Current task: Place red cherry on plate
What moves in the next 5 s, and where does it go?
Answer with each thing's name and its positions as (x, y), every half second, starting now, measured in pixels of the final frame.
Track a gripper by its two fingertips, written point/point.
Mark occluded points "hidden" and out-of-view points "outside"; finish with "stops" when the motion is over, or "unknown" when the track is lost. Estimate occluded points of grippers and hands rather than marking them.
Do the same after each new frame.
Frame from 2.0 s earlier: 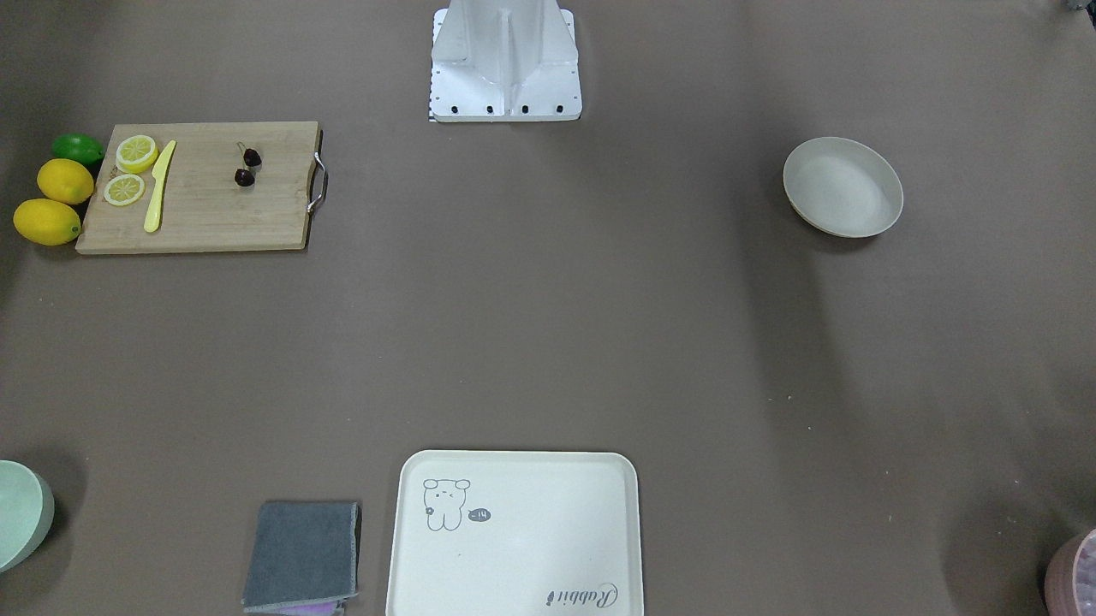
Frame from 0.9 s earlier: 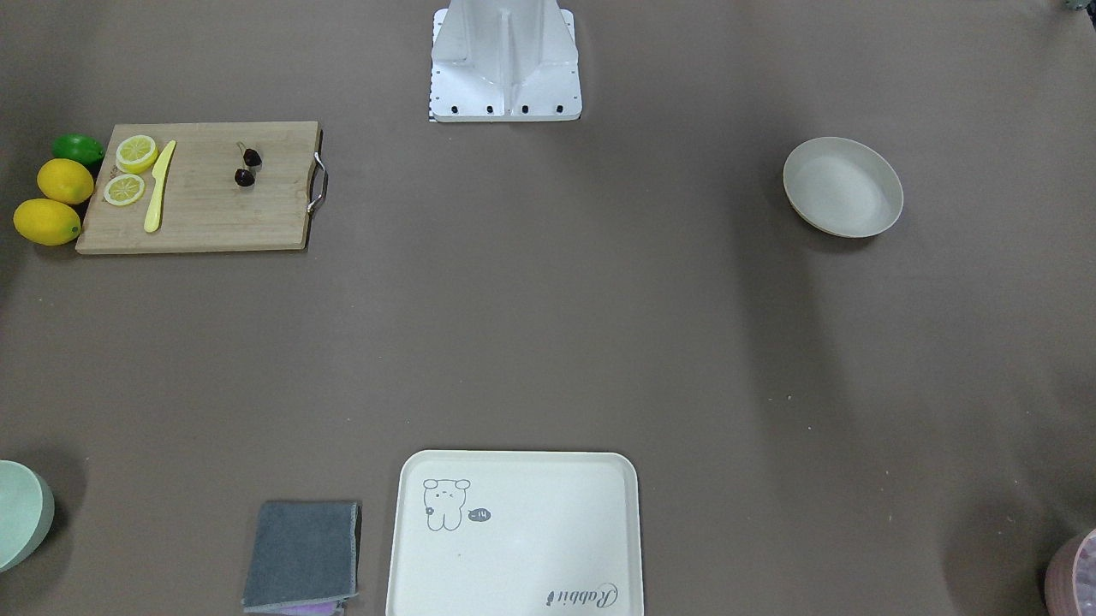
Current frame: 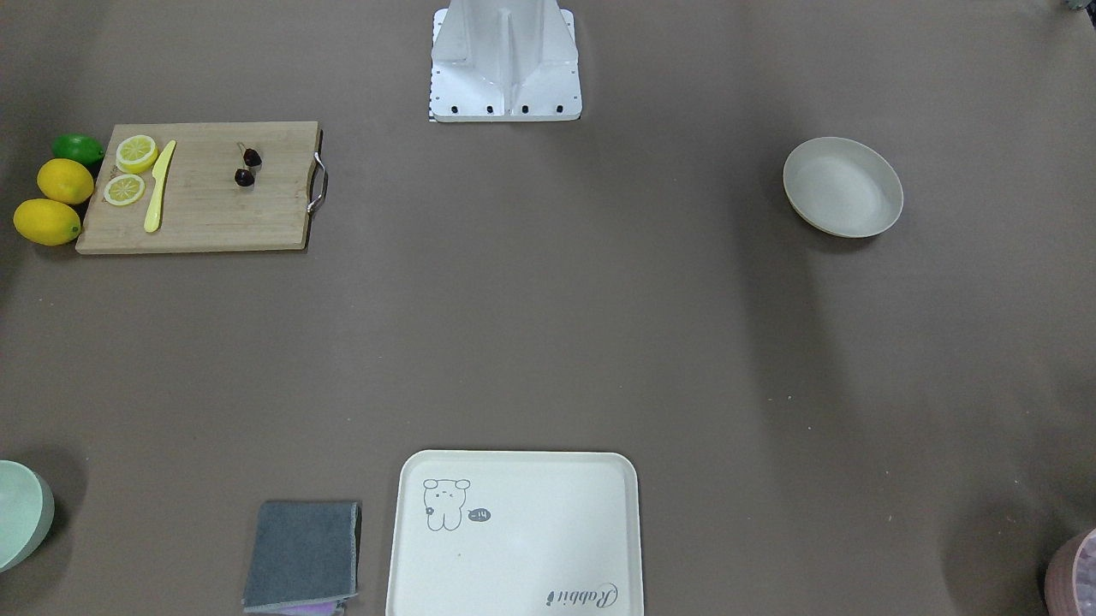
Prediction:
robot's left gripper: outside outside outside outside outside outside outside/(1057, 253) (973, 244)/(925, 227) (915, 224)/(877, 207) (911, 224)/(880, 210) (902, 222)/(881, 212)

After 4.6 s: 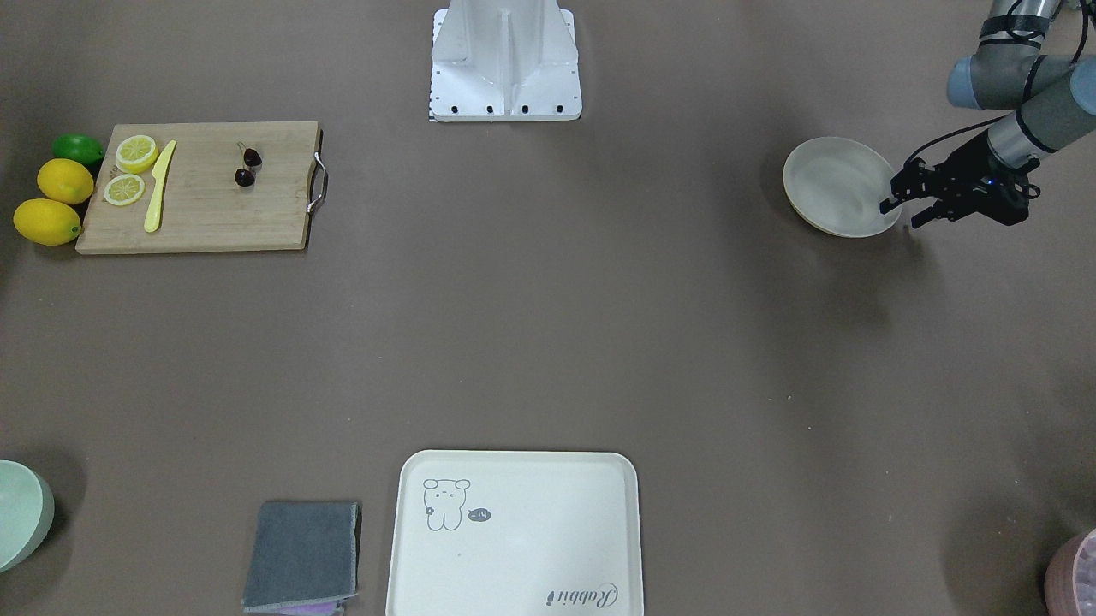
round cream plate: (843, 187) (837, 191) (832, 196) (823, 216) (810, 257) (672, 300) (565, 279) (503, 268) stops
robot's left gripper: (911, 224)/(881, 210) (900, 221)/(881, 212) (886, 218)/(881, 215) (880, 220)/(877, 219) (866, 270)/(864, 269) (723, 305)/(721, 305) (597, 278)/(595, 277) (563, 261)/(561, 261) (577, 265)/(551, 262) (625, 293)/(573, 286) (708, 342)/(648, 331)
robot's right gripper: outside outside outside outside outside outside outside outside outside outside (139, 213)/(77, 206)

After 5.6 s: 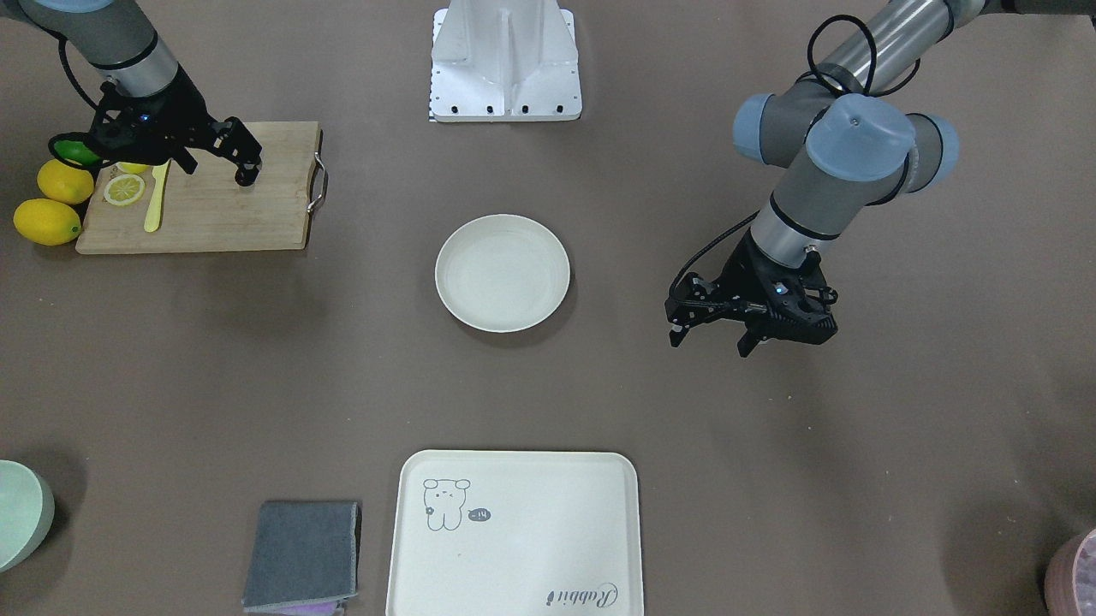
pair of dark red cherries: (248, 166) (248, 166) (249, 166) (249, 166) (254, 168) (279, 174) (305, 181) (347, 197) (409, 226) (472, 255) (498, 267)
robot's left gripper: (736, 352)/(674, 342) (738, 350)/(675, 339) (739, 346)/(676, 335) (737, 345)/(675, 334) (735, 344)/(673, 333) (735, 344)/(673, 333) (736, 344)/(674, 333) (757, 344)/(695, 332) (784, 347)/(722, 336) (795, 349)/(733, 337) (808, 347)/(746, 335)
robot's right gripper: (252, 180)/(194, 173) (278, 158)/(222, 153) (280, 155)/(235, 151) (275, 159)/(235, 155) (255, 161)/(248, 160) (249, 161)/(247, 161) (285, 169)/(283, 169) (396, 210)/(394, 210) (468, 250)/(466, 250) (496, 259)/(492, 259) (516, 264)/(464, 264)

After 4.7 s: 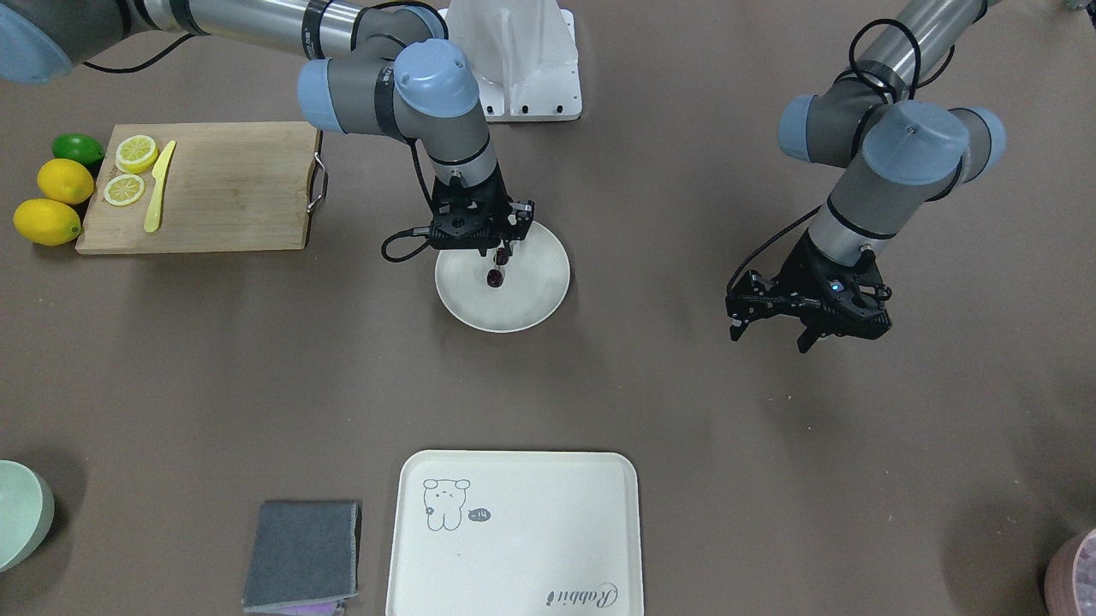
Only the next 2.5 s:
robot's left gripper: (796, 348)/(734, 336) (851, 347)/(786, 332) (1048, 323)/(980, 305) outside outside outside
robot's right gripper: (512, 258)/(485, 258) (477, 275)/(415, 275) (236, 286)/(164, 295) outside outside outside

